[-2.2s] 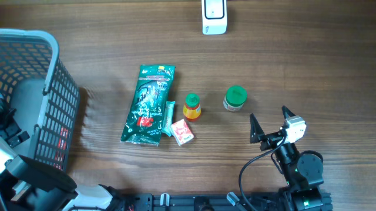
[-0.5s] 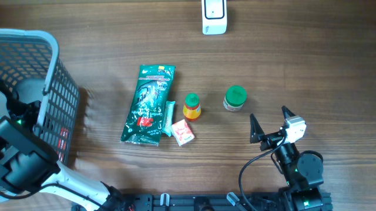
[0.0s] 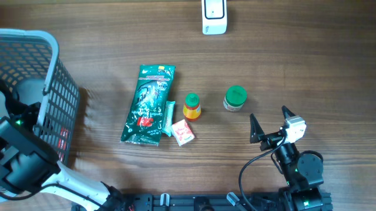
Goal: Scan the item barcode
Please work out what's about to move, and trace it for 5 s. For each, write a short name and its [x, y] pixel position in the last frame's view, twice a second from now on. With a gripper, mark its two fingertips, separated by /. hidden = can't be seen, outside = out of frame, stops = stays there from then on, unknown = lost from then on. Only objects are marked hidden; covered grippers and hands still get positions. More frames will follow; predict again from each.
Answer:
red stick sachet: [61, 147] [61, 146] [60, 143] [57, 143] [58, 143] [58, 143] [49, 141] [40, 138] [36, 137] [29, 124] [15, 98]
robot's left gripper: [54, 133]/[54, 133] [61, 150]/[61, 150] [53, 149]/[52, 147] [36, 152]/[42, 127] [39, 148]/[56, 123] [57, 146]/[53, 119] [50, 142]/[48, 135] [32, 132]/[32, 132] [29, 160]/[22, 134] [22, 130]/[22, 130] outside

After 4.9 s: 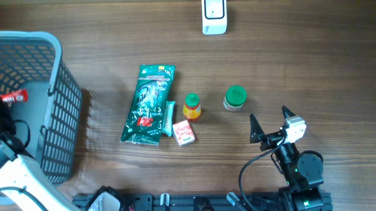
red stick sachet: [6, 98] [76, 92] [145, 85] [192, 80] [199, 97] [204, 114] [206, 123] stops
yellow and red sauce bottle with green cap: [192, 107] [192, 107] [192, 107] [192, 107] [187, 105] [184, 103] [182, 102] [179, 100] stops
robot's left gripper: outside [42, 51]/[42, 50] [140, 63]/[140, 63] [192, 79]/[192, 79] [216, 96]/[216, 96] [203, 106]/[203, 106] [200, 113]/[211, 117] [183, 58]/[219, 68] [37, 12]/outside [16, 11]/outside outside
robot's right gripper: [252, 115]/[282, 107] [252, 115]/[282, 107] [252, 115]/[282, 107] [252, 115]/[282, 107] [252, 115]/[282, 107] [252, 115]/[282, 107] [252, 115]/[282, 107] [252, 115]/[282, 107] [255, 114]/[287, 105] [240, 124]/[263, 111] [243, 119]/[260, 116]

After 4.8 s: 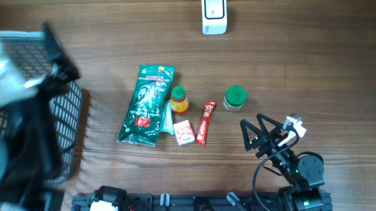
small jar with green lid: [235, 98] [235, 98] [235, 98] [235, 98] [236, 100] [238, 103] [240, 107] [239, 108] [234, 107] [228, 105] [230, 106]
robot's left gripper: outside/[52, 22] outside outside/[6, 167] outside/[35, 159] [66, 154]/[107, 151] [68, 156]/[108, 154] stops
robot's right gripper: [242, 121]/[258, 115] [235, 94]/[256, 100] [227, 102]/[247, 114] [248, 86]/[265, 111] [232, 82]/[248, 106] [229, 92]/[240, 104] [229, 90]/[258, 95] [231, 97]/[243, 120] [225, 105]/[242, 115] [223, 98]/[245, 115] [226, 97]/[240, 116]

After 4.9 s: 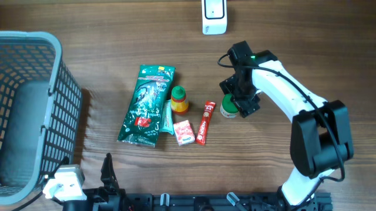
small jar with green lid: [231, 105] [227, 108] [238, 115] [233, 90] [226, 28] [219, 6] hidden [375, 97] [375, 97] hidden hidden
robot's right gripper: [227, 95]/[241, 114] [220, 103]/[234, 114] [225, 119]/[241, 128] [221, 82]/[235, 87] [225, 6]/[241, 4] outside [343, 6]/[362, 15] [375, 85]/outside outside [307, 61]/[332, 72] [220, 83]/[249, 85]

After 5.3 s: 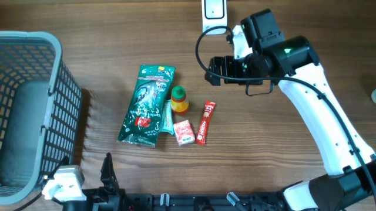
yellow and red sauce bottle with green cap: [179, 100] [179, 100] [188, 97] [209, 90] [222, 85] [222, 86] [219, 90] [221, 95] [229, 101] [231, 103] [228, 99]
robot's right gripper: [206, 76]/[234, 76] [168, 99]/[190, 79] [174, 95]/[184, 86] [215, 74]/[233, 79] [233, 53]/[265, 68] [238, 65]/[254, 88] [207, 84]/[221, 103] [209, 91]/[219, 104] [225, 102]/[238, 116] [220, 103]/[233, 116] [218, 99]/[229, 114]

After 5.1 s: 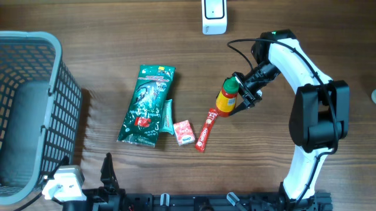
yellow and red sauce bottle with green cap: [227, 98] [231, 103] [235, 124] [254, 88] [244, 39] [243, 16] [259, 11] [299, 36] [356, 83] stops
robot's right gripper: [218, 99]/[229, 114] [221, 103]/[234, 117] [224, 132]/[238, 145] [253, 79]/[259, 97] [247, 30]/[251, 46] outside/[226, 3] outside/[239, 6] outside [373, 64]/outside [268, 36]/[291, 61] [242, 78]/[272, 98]

